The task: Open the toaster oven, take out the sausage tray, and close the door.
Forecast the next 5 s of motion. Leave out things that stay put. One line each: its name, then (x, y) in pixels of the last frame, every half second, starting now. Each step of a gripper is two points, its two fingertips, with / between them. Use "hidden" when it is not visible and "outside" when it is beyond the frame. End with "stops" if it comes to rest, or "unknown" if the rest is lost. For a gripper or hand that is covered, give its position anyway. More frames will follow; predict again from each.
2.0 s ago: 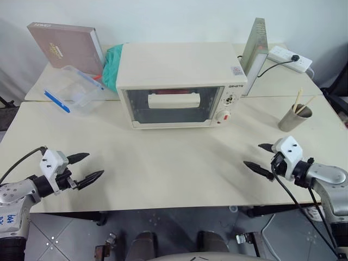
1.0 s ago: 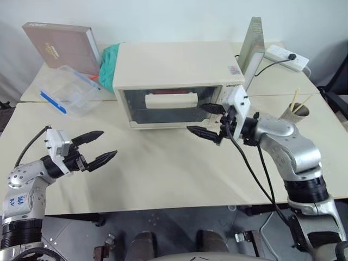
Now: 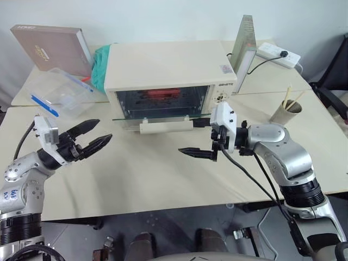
glass oven door with white handle: (162, 121) (165, 123) (167, 126) (171, 133) (174, 139) (173, 148) (170, 149) (167, 150) stops
white toaster oven: (169, 84) (172, 84) (174, 84) (176, 84) (179, 84) (179, 84) (173, 84) (170, 84) (167, 84) stops
metal baking tray: (163, 97) (166, 97) (168, 97) (170, 96) (173, 96) (172, 96) (167, 96) (164, 96) stops
red sausage: (157, 90) (160, 90) (162, 90) (164, 90) (167, 89) (166, 89) (161, 89) (158, 90) stops
red sausage: (164, 92) (166, 92) (168, 92) (170, 92) (173, 91) (172, 91) (168, 92) (164, 92) stops
left gripper: (100, 120)/(113, 135) (111, 109)/(114, 113) (132, 116)/(133, 118) (141, 124)/(141, 125) (144, 133)/(145, 135) (146, 148)/(146, 149) (139, 142)/(139, 144) (125, 140)/(127, 143) (104, 144)/(111, 153) (80, 141)/(97, 159) (80, 140)/(98, 157)
right gripper: (186, 122)/(178, 150) (181, 132)/(172, 158) (187, 137)/(179, 162) (205, 147)/(200, 172) (224, 143)/(221, 168) (227, 121)/(222, 147) (188, 109)/(185, 126) (164, 100)/(161, 112) (161, 101)/(158, 113) (164, 100)/(161, 110) (170, 102)/(168, 108)

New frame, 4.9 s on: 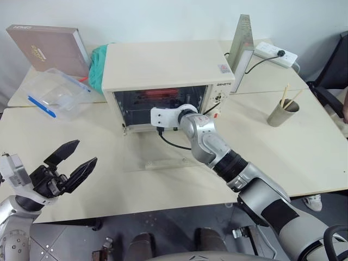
glass oven door with white handle: (165, 150) (165, 150) (166, 150) (170, 150) (172, 152) (177, 155) stops
white toaster oven: (166, 84) (166, 84) (168, 83) (173, 84) (174, 85) (176, 87) stops
metal baking tray: (161, 97) (161, 97) (163, 102) (167, 112) (169, 117) (172, 123) (175, 126) (176, 124) (178, 133) (173, 136) (169, 138)
red sausage: (155, 90) (155, 90) (156, 93) (161, 102) (162, 107) (164, 112) (166, 115) (167, 111) (168, 121) (163, 122) (161, 124)
red sausage: (162, 92) (162, 93) (164, 99) (170, 109) (172, 114) (174, 120) (176, 122) (178, 119) (179, 127) (175, 129) (172, 131)
left gripper: (79, 140)/(97, 158) (82, 138)/(99, 154) (87, 136)/(103, 152) (91, 134)/(107, 150) (92, 133)/(108, 149) (92, 133)/(108, 149) (93, 132)/(108, 148) (94, 132)/(109, 147) (102, 139)/(114, 155) (115, 141)/(124, 152) (128, 143)/(130, 151)
right gripper: (170, 102)/(167, 109) (171, 102)/(170, 106) (173, 109)/(172, 111) (178, 120)/(177, 121) (181, 125)/(180, 127) (185, 130)/(184, 133) (187, 133)/(187, 135) (190, 131)/(189, 133) (192, 138)/(192, 140) (190, 139)/(189, 141) (188, 141)/(187, 144)

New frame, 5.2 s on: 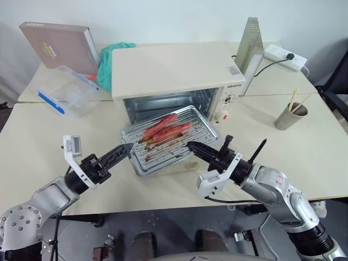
glass oven door with white handle: (178, 156) (179, 155) (180, 154) (180, 154) (180, 154) (181, 154) (181, 154) (181, 154) (180, 152) (176, 132) (175, 112)
metal baking tray: (169, 140) (169, 141) (170, 141) (172, 141) (172, 142) (159, 152) (126, 170) (81, 169) (57, 160) (52, 157) (67, 161)
red sausage: (160, 126) (161, 126) (162, 127) (164, 129) (162, 131) (150, 142) (119, 158) (74, 160) (58, 156) (72, 159) (85, 162)
red sausage: (172, 132) (172, 133) (173, 133) (174, 134) (174, 136) (162, 146) (131, 161) (88, 159) (71, 153) (83, 154) (95, 156)
left gripper: (133, 144)/(131, 151) (141, 145)/(140, 149) (143, 146)/(141, 150) (144, 148)/(143, 151) (145, 150)/(143, 153) (133, 161)/(131, 163) (101, 180)/(100, 183) (61, 187)/(62, 190) (40, 181)/(41, 184) (36, 179)/(37, 182) (52, 181)/(53, 184)
right gripper: (188, 142)/(187, 145) (188, 143)/(187, 145) (188, 144)/(187, 146) (189, 141)/(189, 148) (191, 142)/(191, 159) (200, 146)/(199, 171) (218, 144)/(218, 170) (223, 139)/(223, 156) (221, 148)/(221, 150) (212, 129)/(212, 130) (210, 114)/(210, 116)

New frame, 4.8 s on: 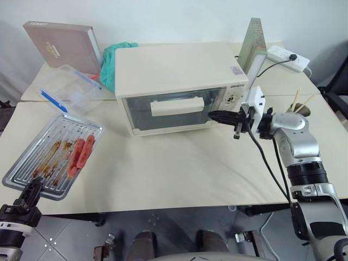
glass oven door with white handle: (174, 113) (175, 112) (179, 112) (202, 110) (218, 108) (200, 106) (192, 105) (188, 105) stops
white toaster oven: (180, 88) (181, 88) (185, 88) (210, 88) (229, 86) (209, 82) (200, 81) (195, 80) stops
metal baking tray: (55, 156) (87, 169) (129, 180) (160, 184) (172, 183) (164, 170) (161, 175) (155, 181) (148, 186) (161, 170) (178, 167)
red sausage: (76, 158) (102, 170) (136, 183) (161, 190) (172, 190) (161, 170) (161, 177) (156, 186) (153, 197) (165, 183) (179, 179)
red sausage: (86, 152) (113, 164) (151, 177) (179, 190) (190, 194) (182, 169) (183, 178) (182, 191) (177, 194) (188, 181) (200, 179)
left gripper: (40, 177)/(41, 180) (72, 187)/(73, 190) (108, 193)/(109, 195) (134, 188)/(133, 190) (145, 182)/(144, 183) (137, 172)/(136, 174) (132, 176)/(130, 178) (124, 180)/(121, 183) (116, 186)/(114, 190) (130, 171)/(128, 174) (150, 164)/(149, 166)
right gripper: (208, 114)/(208, 115) (213, 119)/(213, 121) (221, 141)/(222, 143) (227, 154)/(227, 156) (228, 157)/(228, 159) (228, 154)/(229, 156) (229, 150)/(229, 151) (228, 151)/(229, 152) (227, 148)/(228, 150) (227, 152)/(228, 153) (236, 154)/(237, 155)

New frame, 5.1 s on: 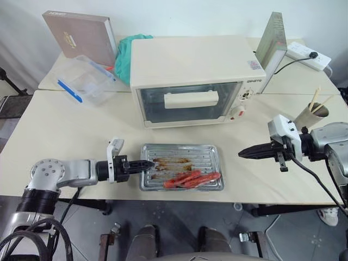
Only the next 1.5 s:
glass oven door with white handle: (188, 105) (198, 105) (193, 105) (186, 105)
white toaster oven: (196, 81) (207, 82) (201, 82) (194, 82)
metal baking tray: (181, 167) (188, 163) (185, 164) (182, 164)
red sausage: (182, 179) (189, 172) (187, 173) (183, 173)
red sausage: (202, 180) (208, 175) (204, 175) (201, 175)
left gripper: (154, 164)/(153, 165) (163, 156)/(162, 158) (138, 146)/(142, 152) (107, 135)/(117, 145)
right gripper: (238, 154)/(239, 156) (239, 154)/(240, 156) (243, 151)/(244, 158) (249, 147)/(249, 159)

